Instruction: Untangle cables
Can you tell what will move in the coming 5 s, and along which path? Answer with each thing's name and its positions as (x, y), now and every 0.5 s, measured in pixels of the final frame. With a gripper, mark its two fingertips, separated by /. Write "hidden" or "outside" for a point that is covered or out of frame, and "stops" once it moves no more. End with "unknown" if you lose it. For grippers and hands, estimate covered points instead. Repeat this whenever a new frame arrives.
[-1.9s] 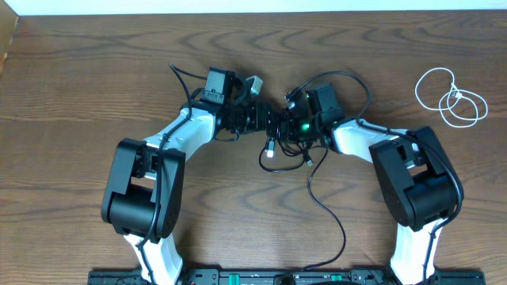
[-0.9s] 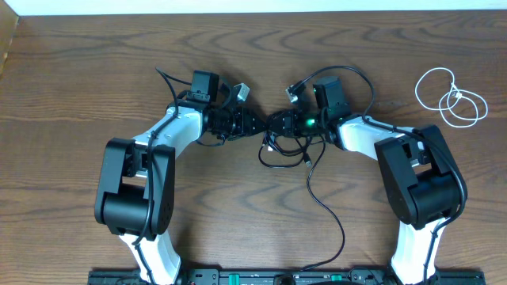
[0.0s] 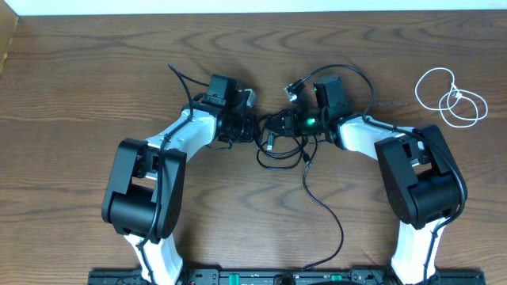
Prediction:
black cable with long tail: (297, 168) (296, 166) (296, 165) (300, 166) (307, 169) (308, 169) (309, 169) (310, 168) stops
coiled black USB cable: (281, 139) (281, 138) (283, 136) (289, 139) (292, 142) (293, 142) (294, 142) (296, 142) (299, 140) stops
robot's left gripper: (256, 133)/(258, 133) (250, 133)/(252, 133) (252, 132)/(254, 132) (263, 130)/(264, 131) (271, 130)/(272, 131) (274, 131)/(275, 131) (276, 130)/(276, 131) (277, 131)/(278, 131) stops
robot's right gripper: (267, 126)/(267, 126) (283, 109)/(283, 109) (307, 110)/(314, 118) (307, 95)/(311, 97) (285, 119)/(293, 123) (285, 126)/(292, 129) (282, 123)/(291, 126) (289, 121)/(289, 121) (313, 104)/(314, 105) (325, 108)/(337, 116) (307, 114)/(313, 119)

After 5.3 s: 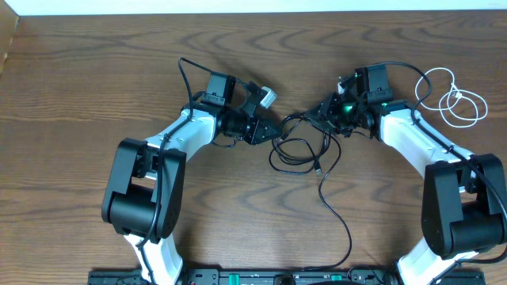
robot's left gripper: (281, 132)/(282, 133) (281, 132)/(282, 133) (281, 132)/(282, 133) (281, 132)/(282, 133) (281, 132)/(282, 133) (281, 132)/(282, 133) (281, 132)/(282, 133) (281, 132)/(282, 133) (281, 132)/(282, 133) (281, 132)/(282, 133) (265, 124)/(266, 125)
robot's right gripper: (307, 114)/(312, 118) (303, 116)/(308, 120) (304, 107)/(310, 111) (317, 102)/(322, 107) (312, 102)/(327, 112) (319, 106)/(336, 104) (314, 121)/(325, 116) (313, 120)/(323, 115) (310, 118)/(321, 111) (320, 109)/(334, 106) (321, 109)/(336, 106)

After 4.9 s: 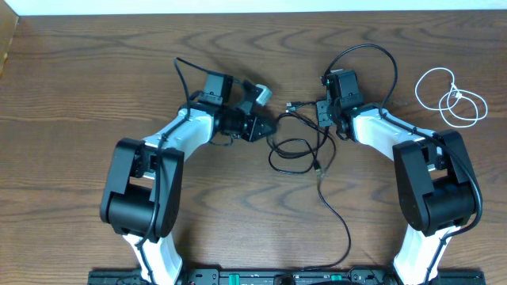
black cable with long tail: (311, 165) (290, 152) (280, 148) (279, 149) (279, 150) (279, 150) (276, 149) stops
coiled black USB cable: (301, 136) (282, 129) (269, 125) (265, 126) stops
robot's left gripper: (273, 128)/(274, 128) (238, 116)/(239, 116) (229, 115)/(230, 115) (227, 115)/(231, 114) (224, 116)/(228, 115) (225, 119)/(230, 118) (220, 121)/(221, 120) stops
robot's right gripper: (321, 108)/(336, 106) (320, 109)/(337, 106) (305, 102)/(323, 98) (282, 102)/(299, 97) (260, 107)/(269, 103) (249, 111)/(256, 109) (238, 120)/(247, 118) (229, 129)/(240, 126) (233, 131)/(240, 129) (234, 130)/(241, 128) (235, 128)/(239, 127)

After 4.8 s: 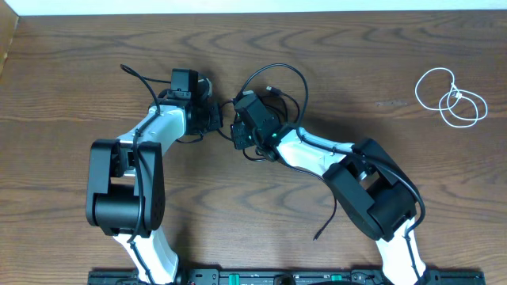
robot's right gripper: (234, 129)/(240, 127) (237, 128)/(237, 128) (240, 103)/(240, 103) (299, 90)/(299, 90) (270, 114)/(288, 107) (250, 147)/(260, 140) (235, 154)/(245, 147) (224, 167)/(232, 159) (221, 135)/(234, 125) (233, 117)/(244, 113) (222, 121)/(231, 117)

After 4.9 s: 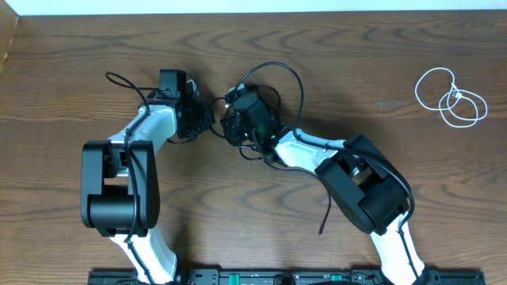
coiled black USB cable: (254, 123) (255, 122) (265, 121) (272, 118) (267, 119) (264, 120) (264, 119) (260, 118) (260, 116) (257, 110) (258, 94)
robot's right gripper: (222, 121)/(232, 117) (223, 124)/(227, 122) (254, 119)/(254, 119) (261, 113)/(261, 113) (240, 106)/(240, 106) (240, 110)/(246, 110) (226, 112)/(236, 111) (223, 111)/(233, 110) (225, 112)/(225, 112) (240, 102)/(240, 102) (240, 79)/(240, 79)

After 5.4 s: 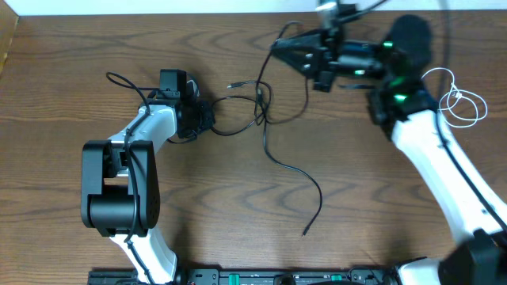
black cable with long tail: (268, 140) (265, 144) (265, 145) (265, 145) (265, 145) (266, 145) (267, 145) (267, 145) (270, 144) (265, 126) (260, 113)
coiled black USB cable: (276, 78) (267, 123) (269, 123) (269, 123) (269, 123) (268, 123) (268, 123) (268, 123) (268, 123) (259, 117) (252, 113)
robot's left gripper: (210, 122)/(212, 121) (210, 122)/(212, 121) (210, 122)/(212, 121) (210, 122)/(212, 121) (210, 122)/(211, 121) (208, 122)/(213, 120) (207, 122)/(215, 118) (207, 122)/(215, 118) (207, 122)/(215, 118) (204, 124)/(219, 117) (199, 125)/(221, 115)
robot's right gripper: (274, 51)/(274, 51) (351, 31)/(351, 31) (336, 63)/(347, 51) (293, 83)/(304, 79) (265, 108)/(277, 105) (251, 122)/(260, 119) (252, 122)/(264, 117) (249, 124)/(259, 120) (253, 122)/(253, 122) (255, 93)/(255, 93) (263, 64)/(263, 64)

